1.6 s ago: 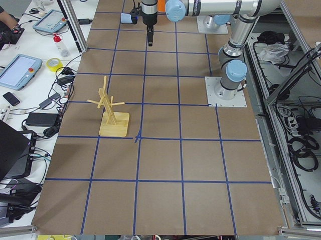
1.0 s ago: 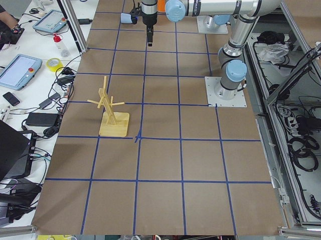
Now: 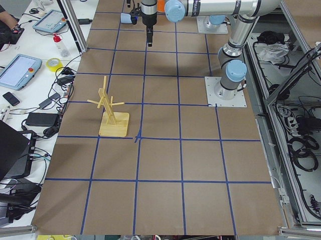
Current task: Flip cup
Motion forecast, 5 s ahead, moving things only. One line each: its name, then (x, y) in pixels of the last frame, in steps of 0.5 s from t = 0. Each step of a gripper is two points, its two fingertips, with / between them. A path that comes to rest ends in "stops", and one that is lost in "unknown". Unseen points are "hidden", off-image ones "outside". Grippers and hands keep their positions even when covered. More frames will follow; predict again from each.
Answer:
light blue cup: (127, 19) (127, 19) (127, 19) (127, 19) (127, 19) (127, 20) (129, 25) (135, 37) (140, 46) (142, 51) (142, 52)
left gripper: (129, 7)/(129, 4) (127, 12)/(127, 9) (125, 17)/(125, 13) (123, 21)/(124, 16) (124, 22)/(124, 17) (124, 22)/(124, 18) (127, 28)/(128, 23) (133, 39)/(137, 36) (136, 45)/(144, 45) (138, 49)/(148, 49) (137, 50)/(148, 50)
right gripper: (150, 47)/(150, 43) (150, 47)/(150, 44) (150, 48)/(150, 44) (150, 48)/(150, 45) (149, 49)/(149, 46) (149, 50)/(149, 46) (149, 50)/(149, 47) (149, 51)/(149, 48) stops

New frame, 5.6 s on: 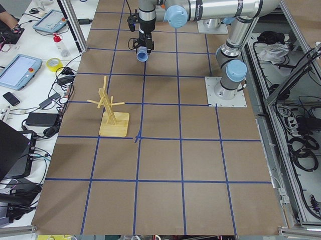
light blue cup: (142, 54) (143, 54) (143, 55) (143, 55) (143, 55) (143, 55) (143, 55) (140, 54) (136, 51) (130, 59) (123, 69)
left gripper: (137, 51)/(148, 52) (137, 51)/(148, 52) (138, 51)/(148, 52) (138, 52)/(148, 52) (138, 52)/(148, 52) (138, 52)/(148, 52) (137, 52)/(149, 52) (137, 49)/(150, 50) (137, 46)/(150, 47) stops
right gripper: (148, 53)/(148, 50) (147, 54)/(147, 51) (145, 55)/(145, 52) (143, 56)/(143, 53) (142, 57)/(142, 54) (141, 59)/(141, 56) (142, 58)/(142, 56) (139, 55)/(139, 53) (136, 51)/(136, 49) (129, 56)/(129, 54) (122, 64)/(122, 62)

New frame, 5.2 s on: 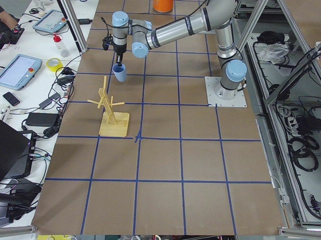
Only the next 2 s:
right gripper: (119, 67)/(119, 65) (119, 72)/(119, 70) (123, 68)/(123, 65) (129, 58)/(129, 54) (141, 47)/(141, 44)

